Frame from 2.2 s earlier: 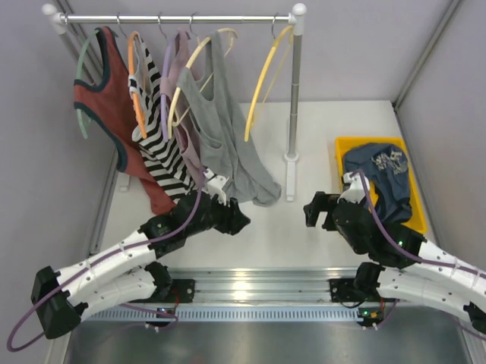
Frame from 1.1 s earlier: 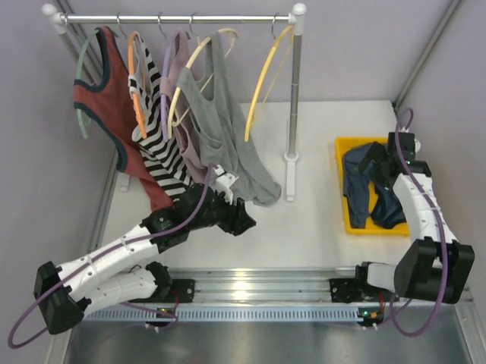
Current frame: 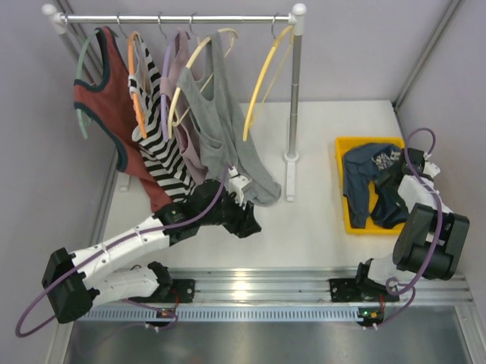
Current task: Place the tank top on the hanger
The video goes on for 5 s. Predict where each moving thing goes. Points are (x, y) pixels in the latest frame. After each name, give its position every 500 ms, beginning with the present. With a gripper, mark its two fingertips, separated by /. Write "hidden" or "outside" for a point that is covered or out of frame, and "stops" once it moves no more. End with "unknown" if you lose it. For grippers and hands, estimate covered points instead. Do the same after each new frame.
navy blue tank top: (377, 180) (376, 180) (376, 178) (357, 167) (327, 175) (312, 202) (308, 203) stops
robot's left gripper: (250, 220)/(260, 229) (250, 221)/(259, 229) (251, 220)/(258, 226) (249, 213)/(257, 219) (231, 196)/(242, 201) (226, 213)/(239, 217) (234, 247)/(245, 250) (243, 259)/(253, 262) (252, 259)/(260, 262) (254, 261)/(254, 261) (243, 255)/(243, 255)
robot's right gripper: (383, 189)/(403, 209) (391, 198)/(397, 203) (403, 175)/(404, 175) (380, 91)/(380, 91) (289, 148)/(290, 148) (258, 217)/(274, 214) (291, 217)/(303, 217) (286, 210)/(296, 209) (284, 215)/(295, 213) (287, 222)/(298, 220) (293, 222)/(294, 221)

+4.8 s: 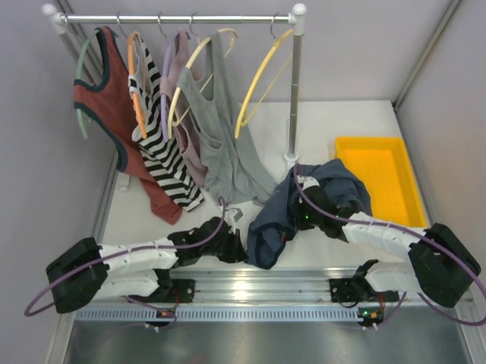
navy blue tank top: (308, 203) (305, 203) (301, 181) (274, 161) (258, 173) (265, 220) stops
robot's left gripper: (247, 257)/(247, 257) (234, 238)/(234, 238) (215, 185)/(215, 185) (191, 115)/(191, 115) (185, 108)/(185, 108) (227, 211)/(227, 211) (242, 215)/(242, 215) (239, 214)/(239, 214) (234, 213)/(241, 214) (224, 207)/(235, 211) (211, 143)/(225, 151)
robot's right gripper: (290, 221)/(294, 220) (300, 209)/(301, 209) (321, 146)/(322, 145) (339, 83)/(340, 83) (339, 93)/(341, 93) (322, 213)/(323, 213) (309, 207)/(310, 207) (300, 198)/(307, 201) (303, 200)/(313, 204) (308, 199)/(322, 203) (309, 199)/(324, 202)

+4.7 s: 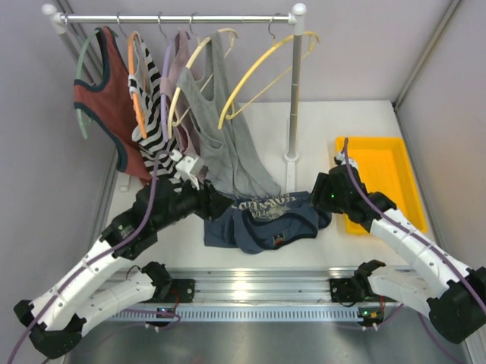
yellow plastic hanger: (268, 70) (268, 69) (268, 69) (275, 67) (272, 68) (270, 68) (258, 68) (251, 70) (247, 75) (239, 109) (234, 155)
robot's left gripper: (223, 194)/(234, 199) (212, 87)/(230, 95) (233, 62)/(250, 70) (244, 76)/(256, 87) (247, 83)/(255, 90) (248, 83)/(250, 85) (239, 80)/(242, 82) (235, 82)/(238, 83) (229, 83)/(232, 84) (218, 125)/(221, 127) (210, 180)/(212, 182)
robot's right gripper: (309, 199)/(323, 202) (309, 200)/(324, 203) (309, 200)/(324, 203) (308, 201)/(323, 203) (308, 201)/(323, 203) (308, 201)/(323, 203) (308, 202)/(323, 204) (308, 202)/(323, 204) (308, 202)/(323, 203) (313, 205)/(328, 206) (312, 227)/(324, 228)

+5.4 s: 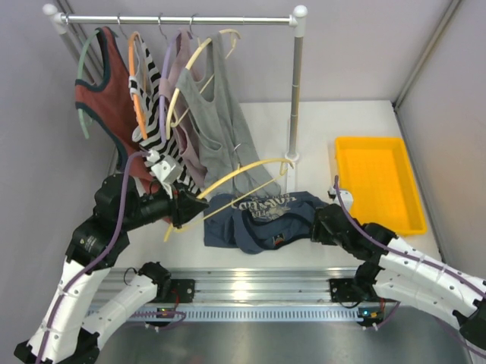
yellow plastic hanger: (231, 191) (236, 206) (245, 217) (247, 220) (253, 214) (259, 213) (267, 210) (278, 207) (284, 205) stops
robot's left gripper: (207, 200)/(209, 202) (213, 213)/(215, 216) (220, 223)/(221, 225) (224, 226)/(225, 228) (227, 219)/(228, 221) (231, 221)/(232, 223) (235, 220)/(236, 222) (249, 222)/(250, 224) (258, 213)/(260, 216) stops
robot's right gripper: (311, 231)/(323, 232) (316, 222)/(319, 222) (317, 212)/(318, 212) (315, 210)/(316, 210) (314, 209)/(315, 209) (306, 201)/(307, 201) (302, 192)/(303, 192) (300, 185)/(301, 185) (301, 182)/(303, 182) (293, 188)/(306, 184) (281, 187)/(294, 183)

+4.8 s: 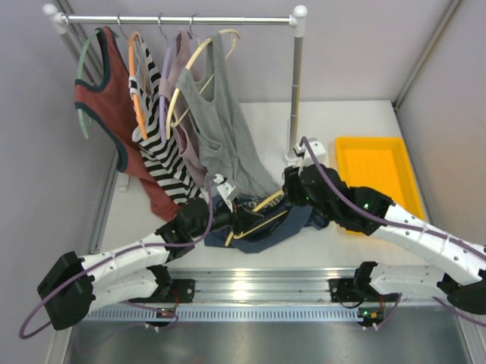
yellow plastic hanger: (285, 207) (286, 208) (287, 209) (289, 210) (292, 209) (292, 208) (293, 207) (295, 206) (296, 206) (297, 205) (293, 201)
robot's left gripper: (261, 213)/(263, 215) (263, 214)/(264, 216) (263, 215)/(265, 217) (257, 200)/(266, 208) (233, 202)/(245, 205) (229, 215)/(241, 217) (234, 221)/(239, 222) (234, 226)/(234, 226) (233, 227)/(233, 227) (234, 223)/(234, 223) (245, 201)/(245, 201)
robot's right gripper: (284, 187)/(297, 183) (279, 184)/(291, 180) (287, 183)/(287, 183) (290, 185)/(290, 184) (293, 184)/(294, 184) (294, 183)/(294, 183) (296, 182)/(297, 182) (299, 181)/(300, 181) (301, 180)/(302, 180) (302, 181)/(303, 181) (298, 177)/(298, 177)

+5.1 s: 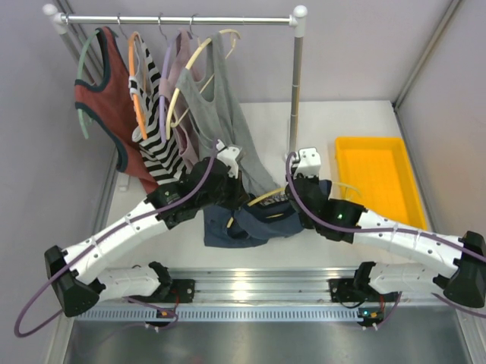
navy blue tank top: (264, 216) (262, 215) (261, 217) (262, 217) (263, 217) (263, 215) (264, 212) (262, 193) (260, 173) (256, 160) (252, 173)
yellow plastic hanger: (292, 200) (287, 195) (286, 196) (287, 200) (289, 200) (286, 194) (281, 188) (274, 155) (267, 119) (256, 98) (242, 120)
robot's left gripper: (247, 197)/(247, 197) (257, 181)/(257, 181) (246, 169)/(264, 181) (238, 192)/(250, 210) (249, 204)/(259, 220) (256, 210)/(259, 216) (253, 206)/(255, 208) (244, 197)/(246, 199) (235, 154)/(238, 157) (219, 126)/(222, 129) (209, 154)/(212, 157)
robot's right gripper: (296, 176)/(297, 176) (290, 171)/(291, 171) (292, 171)/(293, 171) (293, 175)/(294, 175) (294, 175)/(295, 175) (292, 170)/(292, 169) (285, 164)/(290, 163) (282, 151)/(312, 146) (348, 136)/(382, 140) (351, 137)/(387, 142) (330, 149)/(365, 151)

